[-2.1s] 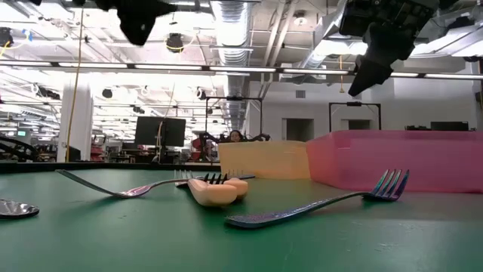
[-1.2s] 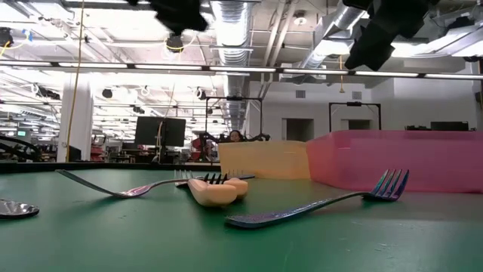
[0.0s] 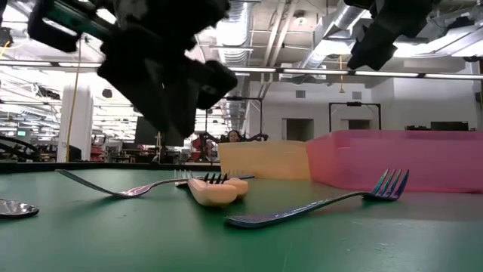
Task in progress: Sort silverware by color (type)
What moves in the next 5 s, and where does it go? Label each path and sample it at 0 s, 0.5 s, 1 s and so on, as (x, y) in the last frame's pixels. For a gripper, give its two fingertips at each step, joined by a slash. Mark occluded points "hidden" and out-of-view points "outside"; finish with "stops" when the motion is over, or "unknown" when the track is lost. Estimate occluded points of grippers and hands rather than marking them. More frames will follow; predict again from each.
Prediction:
black fork: (206, 181) (206, 181) (206, 181) (202, 181) (191, 181) stops
robot's left gripper: (184, 134)/(164, 129) (188, 128)/(187, 128) (171, 163)/(171, 163) (160, 179)/(160, 179) (179, 116)/(179, 116) (185, 93)/(176, 92) (204, 75)/(190, 72) (200, 106)/(182, 106) (182, 96)/(155, 94) (191, 104)/(162, 104) (186, 138)/(153, 139)

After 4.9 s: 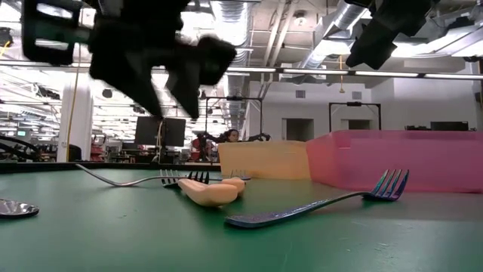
peach-handled fork: (201, 190) (201, 190) (201, 190) (201, 190) (201, 189) (200, 188) (220, 137) (237, 84) (237, 62) (238, 40) (239, 13)
peach-handled fork: (234, 184) (234, 184) (234, 184) (234, 184) (235, 184) (240, 185) (242, 185) (243, 185) (244, 185) stops
iridescent metal fork: (161, 178) (161, 178) (161, 178) (161, 178) (159, 179) (152, 179) (161, 155) (202, 138) (200, 153) (198, 167) (197, 176)
black fork: (191, 181) (191, 181) (191, 181) (191, 181) (191, 180) (192, 180) (192, 180) (193, 180) (196, 180) (199, 180) (207, 180)
robot's left gripper: (195, 118)/(165, 119) (192, 140)/(157, 139) (207, 164)/(176, 162) (203, 188)/(174, 188) (197, 197)/(174, 199) (185, 197)/(181, 197) (211, 146)/(208, 145) (225, 93)/(221, 92) (238, 51)/(235, 50) (263, 14)/(261, 11) outside

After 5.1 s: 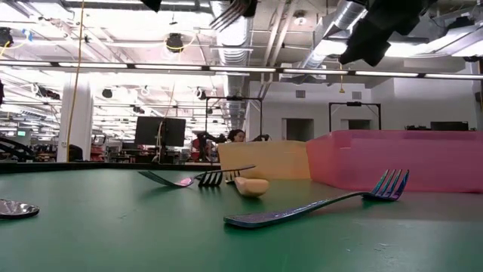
peach-handled fork: (240, 7) (207, 8) (207, 15) (203, 24) (201, 30) (202, 33) (204, 37) (212, 50) (225, 51) (264, 89) (273, 126)
robot's left gripper: outside outside outside outside outside (214, 0)/outside (215, 3)/(214, 1) (217, 33)/(216, 20) (197, 45)/(197, 33) (193, 59)/(193, 49) (193, 60)/(193, 50)
robot's right gripper: (347, 47)/(340, 62) (301, 10)/(298, 23) outside/(234, 11) outside outside outside outside (210, 9)/(212, 14) (218, 45)/(220, 46) (255, 87)/(255, 84) (269, 126)/(269, 123)

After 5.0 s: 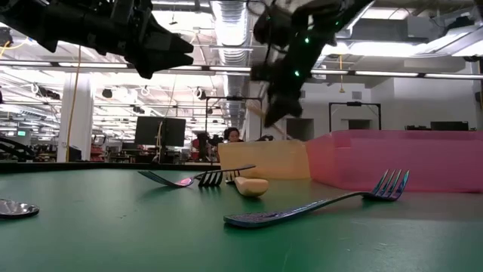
peach-handled fork: (273, 126) (283, 143) (283, 146) (283, 148) hidden hidden hidden hidden hidden hidden hidden
peach-handled fork: (248, 184) (248, 184) (248, 184) (248, 184) (248, 184) (248, 184) (248, 184) (248, 184) (248, 184) (257, 184) (265, 184)
robot's left gripper: (193, 60)/(193, 50) (193, 61)/(193, 50) (193, 60)/(193, 50) (193, 61)/(193, 50) (192, 63)/(193, 53) (190, 70)/(190, 60) (186, 102)/(177, 97) (207, 154)/(189, 161) (216, 156)/(197, 160) (214, 159)/(192, 163) (205, 183)/(191, 185)
robot's right gripper: (269, 126)/(269, 123) (278, 148)/(277, 144) (275, 151)/(274, 148) (277, 153)/(276, 149) (272, 149)/(272, 145) (281, 99)/(278, 97) (297, 33)/(293, 39) outside outside outside outside

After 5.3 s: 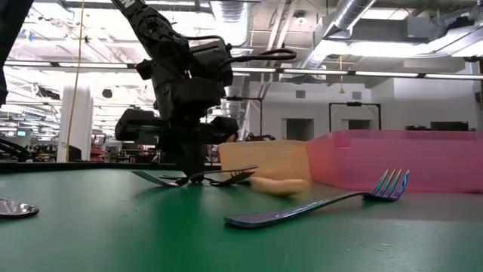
iridescent metal fork: (194, 176) (192, 176) (180, 173) (182, 175) stops
black fork: (208, 179) (201, 178) (163, 168) (165, 142) (169, 106) (185, 44) (194, 37) (208, 39) (220, 49) stops
robot's left gripper: (196, 186)/(196, 186) (182, 190)/(182, 190) (156, 167)/(156, 167) (159, 156)/(159, 156) (182, 105)/(182, 105) (189, 31)/(189, 31) (191, 5)/(191, 5) (213, 12)/(213, 12) (225, 27)/(225, 27) stops
robot's right gripper: outside outside outside outside outside outside outside/(277, 3) (240, 11)/(244, 20) (216, 5)/(223, 17) (215, 9)/(221, 19) (219, 19)/(220, 19)

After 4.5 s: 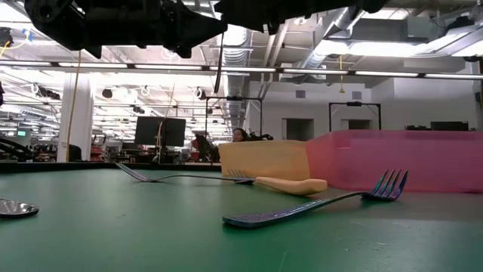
black fork: (221, 48) (223, 49) (224, 53) (251, 59) (325, 70) (361, 110) hidden hidden hidden hidden hidden
robot's left gripper: (227, 26)/(227, 26) (227, 26)/(227, 26) (226, 45)/(225, 40) (207, 50)/(207, 45) (197, 63)/(198, 59) (195, 67)/(196, 63) (193, 69)/(194, 66) (189, 77)/(189, 74) stops
robot's right gripper: (215, 9)/(221, 19) (219, 19)/(220, 19) (220, 22)/(220, 22) (249, 25)/(250, 26) (316, 64)/(317, 64) (355, 108)/(356, 108) (373, 141)/(374, 141) (373, 157)/(374, 157) (379, 171)/(379, 171) (374, 173)/(377, 172) (373, 172)/(377, 172)

